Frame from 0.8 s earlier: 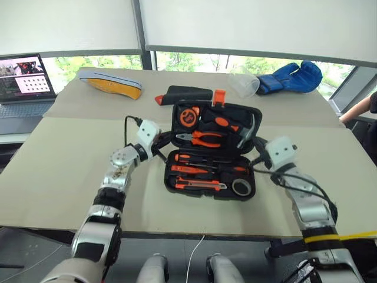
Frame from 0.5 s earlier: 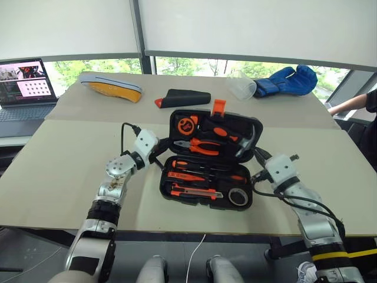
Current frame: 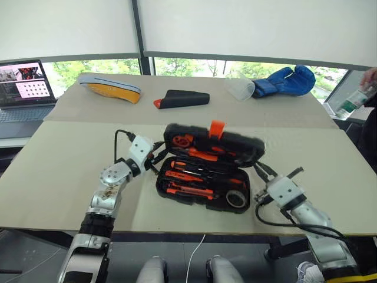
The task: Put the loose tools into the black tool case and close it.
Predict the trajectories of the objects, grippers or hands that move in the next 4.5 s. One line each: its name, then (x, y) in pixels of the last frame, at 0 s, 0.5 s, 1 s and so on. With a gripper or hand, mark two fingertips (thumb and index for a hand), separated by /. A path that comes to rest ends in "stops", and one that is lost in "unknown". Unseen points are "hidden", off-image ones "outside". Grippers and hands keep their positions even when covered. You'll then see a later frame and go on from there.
black tool case with orange latch: (209, 169) (203, 183) (207, 184) (216, 180) (220, 177) (218, 177) (217, 177) stops
clear water bottle with green label: (355, 101) (367, 125) (367, 131) (367, 132) hidden hidden hidden hidden hidden hidden
left gripper: (166, 141)/(169, 149) (117, 144)/(134, 162) (156, 148)/(162, 156) (183, 164)/(182, 167) (201, 175)/(200, 178) (218, 174)/(216, 177) (222, 176)/(220, 179) (226, 178)/(225, 181) (226, 178)/(225, 181) (213, 173)/(212, 176)
right gripper: (257, 162)/(254, 165) (277, 207)/(269, 221) (248, 212)/(244, 218) (244, 192)/(244, 194) (260, 173)/(259, 175) (254, 178)/(253, 180) (250, 182)/(249, 184) (246, 185)/(245, 187) (249, 179)/(248, 181) (266, 177)/(262, 181)
human hand: (365, 88)/(361, 86) outside outside (368, 129)/(373, 131) outside outside outside outside outside outside

